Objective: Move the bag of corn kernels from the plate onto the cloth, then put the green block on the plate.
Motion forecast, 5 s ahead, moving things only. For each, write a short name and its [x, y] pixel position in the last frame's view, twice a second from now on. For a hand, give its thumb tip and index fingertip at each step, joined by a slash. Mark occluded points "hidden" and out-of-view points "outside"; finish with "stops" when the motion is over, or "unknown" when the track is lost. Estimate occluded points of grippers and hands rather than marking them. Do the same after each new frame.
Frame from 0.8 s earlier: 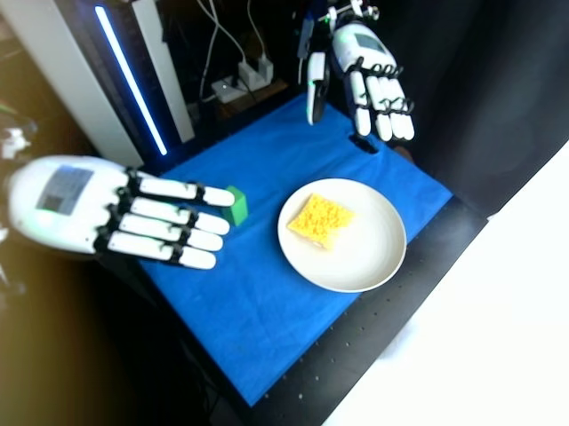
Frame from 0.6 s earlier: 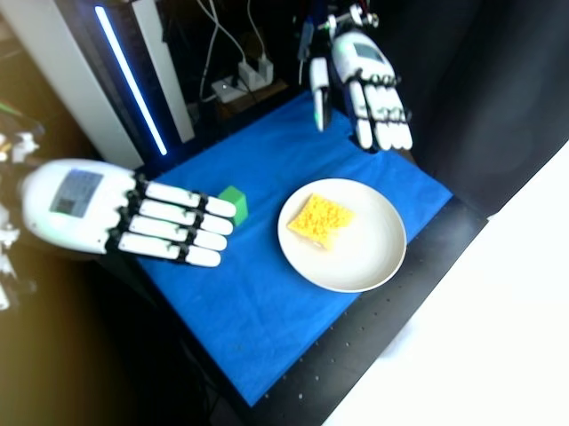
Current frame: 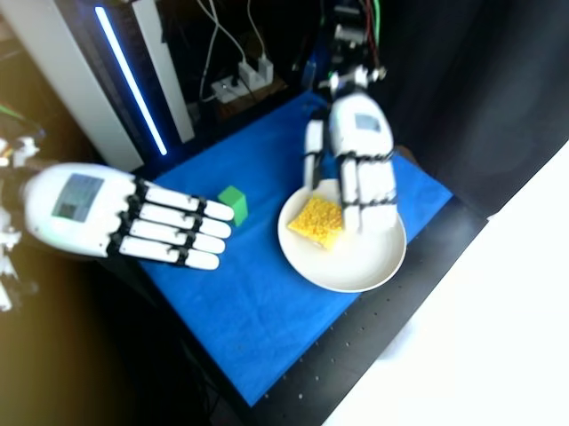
bag of yellow corn kernels: [320, 221] [323, 225] [325, 198] [328, 171] [308, 162] [285, 155] [274, 152] stops
left robot hand: [166, 199]/[231, 214] [167, 199]/[232, 214] [168, 197]/[232, 215] [169, 196]/[231, 216] [172, 197]/[232, 216] [175, 198]/[234, 216] [191, 199]/[246, 212] [219, 200]/[268, 202] [227, 190]/[261, 189] [293, 187]/[322, 184] [325, 198]/[347, 190]
right robot hand: [310, 189]/[352, 232] [304, 210]/[344, 259] [314, 187]/[341, 226] [324, 164]/[337, 194] [304, 140]/[334, 171] [280, 115]/[331, 149] [282, 102]/[346, 129] [308, 99]/[381, 111] [315, 99]/[385, 109] [318, 99]/[384, 109] [319, 109]/[374, 124]

